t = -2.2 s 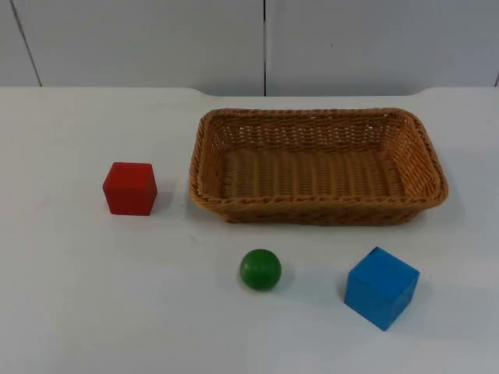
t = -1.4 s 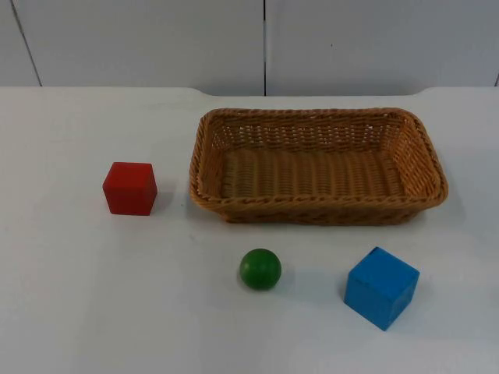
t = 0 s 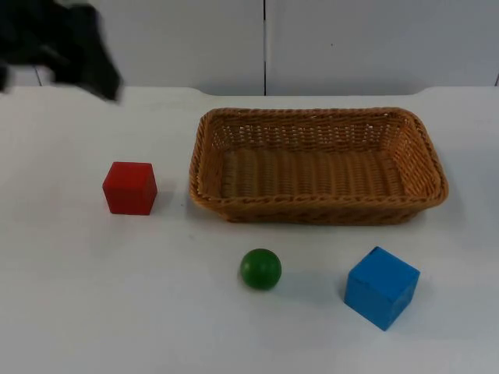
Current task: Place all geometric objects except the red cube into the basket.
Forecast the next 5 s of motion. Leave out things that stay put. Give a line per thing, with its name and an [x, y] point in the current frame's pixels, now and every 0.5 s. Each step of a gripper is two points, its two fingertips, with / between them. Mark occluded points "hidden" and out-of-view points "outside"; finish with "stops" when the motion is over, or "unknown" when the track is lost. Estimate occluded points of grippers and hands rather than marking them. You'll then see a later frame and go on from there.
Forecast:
green ball: [260, 270] [260, 270] [260, 270] [260, 270] hidden hidden hidden [275, 136] [247, 178] [235, 190] [235, 190]
left gripper: [115, 100]/[3, 90] [193, 176]/[94, 155] [270, 252]/[186, 220] [289, 290]/[234, 258] [283, 253]/[245, 226] [287, 209]/[249, 185] [292, 180]/[254, 162] [297, 151]/[258, 139] outside outside outside

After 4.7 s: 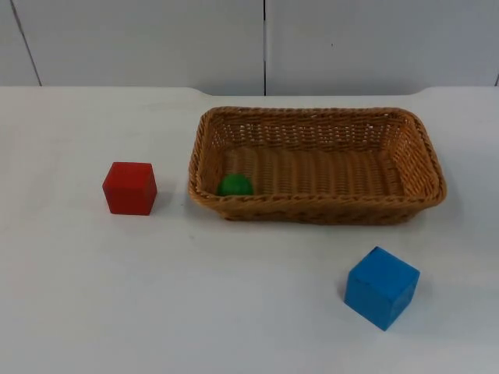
blue cube: [381, 288] [381, 288] [381, 288] [381, 288] [377, 256] [373, 46] [388, 52] [346, 123] [330, 156] [331, 160] [331, 161]
right gripper: outside [397, 230]/[441, 178] [363, 301]/[408, 246] [356, 322]/[402, 263] [351, 262]/[394, 229] [347, 41]/[391, 15] [361, 51]/[404, 23] [324, 119]/[363, 98] [307, 151]/[347, 131] outside outside

